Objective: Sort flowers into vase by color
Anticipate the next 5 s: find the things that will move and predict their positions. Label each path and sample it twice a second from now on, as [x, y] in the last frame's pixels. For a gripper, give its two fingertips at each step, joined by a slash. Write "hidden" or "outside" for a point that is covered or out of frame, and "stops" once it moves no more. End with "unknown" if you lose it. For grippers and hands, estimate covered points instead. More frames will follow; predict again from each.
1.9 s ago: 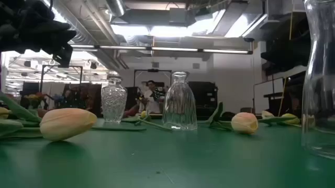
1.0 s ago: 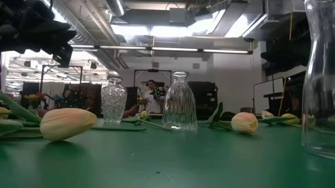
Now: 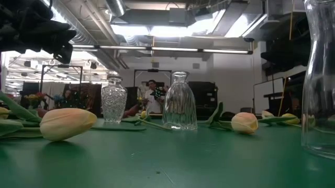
robot's left gripper: [74, 33]/[68, 28] [75, 32]/[68, 28] [79, 11]/[74, 6] [82, 8]/[78, 1] outside [82, 10]/[80, 4] [82, 12]/[80, 6] [82, 16]/[81, 10] [82, 16]/[81, 10] [84, 19]/[83, 13] [85, 21]/[84, 15]
robot's right gripper: [270, 51]/[260, 58] [270, 50]/[260, 57] [262, 49]/[258, 61] [256, 54]/[258, 63] [278, 69]/[284, 76] [329, 89]/outside outside outside outside [334, 114]/[334, 114] [257, 29]/[257, 29]

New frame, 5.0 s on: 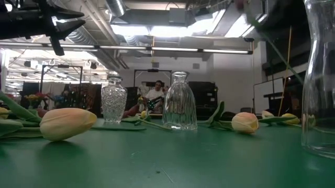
robot's left gripper: [85, 21]/[84, 15] [85, 21]/[84, 15] [85, 21]/[84, 15] [85, 21]/[84, 15] [85, 20]/[83, 14] [86, 24]/[85, 18] [86, 23]/[85, 18] [86, 24]/[85, 18] [87, 27]/[86, 21] [87, 29]/[87, 24] [87, 30]/[87, 24]
robot's right gripper: [257, 29]/[257, 29] outside outside outside outside outside outside outside outside outside outside

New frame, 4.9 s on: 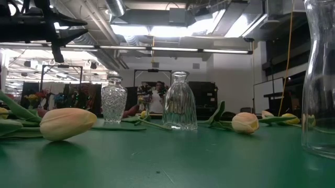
red tulip with green stem: hidden hidden [317, 7] [318, 9] [319, 10] [319, 11] [323, 16] [325, 17] stops
robot's left gripper: [87, 30]/[87, 24] [88, 31]/[87, 26] [88, 31]/[87, 26] [88, 31]/[87, 26] [88, 31]/[87, 26] [88, 32]/[88, 27] [88, 41]/[89, 36] [95, 58]/[97, 55] [109, 47]/[111, 45] [110, 22]/[113, 19] [108, 30]/[111, 27]
robot's right gripper: outside outside outside outside outside outside outside/[267, 1] [269, 5]/[268, 16] [269, 15]/[269, 27] [241, 38]/[247, 44] [208, 54]/[213, 60]

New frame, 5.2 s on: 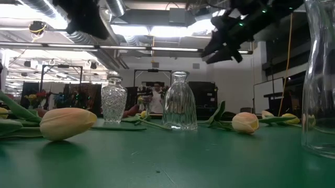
red tulip with green stem: [141, 118] [141, 118] [141, 118] [141, 118] [141, 118] [141, 118] [141, 119] [142, 117] [145, 112] [137, 103] [143, 119]
ribbed glass vase: [180, 102] [180, 102] [180, 102] [180, 102] [180, 102] [180, 102] [180, 102] [189, 103] [212, 103] stops
peach tulip with green leaves: [233, 121] [233, 121] [233, 121] [233, 121] [233, 121] [233, 121] [233, 121] [238, 121] [250, 122] stops
robot's left gripper: [107, 39]/[109, 37] [109, 43]/[112, 42] [96, 23]/[98, 20] [94, 23]/[96, 20] [94, 23]/[96, 20] [94, 23]/[96, 21] [94, 24]/[96, 21] stops
robot's right gripper: [200, 55]/[205, 61] [177, 35]/[183, 42] [146, 61]/[154, 65] [138, 91]/[148, 94] [135, 103]/[145, 105] [131, 113]/[142, 115] [136, 117]/[144, 118] [141, 121]/[142, 121] [149, 108]/[149, 108] [143, 93]/[143, 93] [152, 90]/[153, 90]

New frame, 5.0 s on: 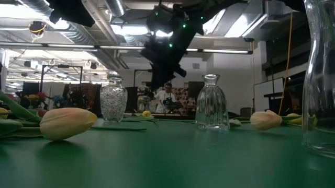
red tulip with green stem: [143, 119] [143, 119] [143, 119] [143, 119] [143, 119] [143, 119] [143, 118] [143, 103] [138, 63] hidden hidden
robot's right gripper: [152, 90]/[153, 90] [145, 109]/[152, 107] [141, 106]/[147, 106] [139, 114]/[145, 112] [140, 116]/[146, 114] [142, 118]/[146, 115] [145, 121]/[145, 121] [141, 105]/[141, 105] [139, 68]/[139, 68] [164, 14]/[164, 14] outside

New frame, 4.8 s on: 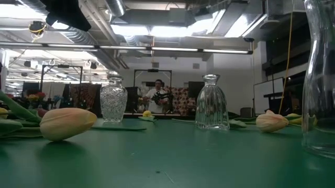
red tulip with green stem: hidden hidden hidden hidden hidden hidden hidden hidden hidden [317, 5] [320, 12]

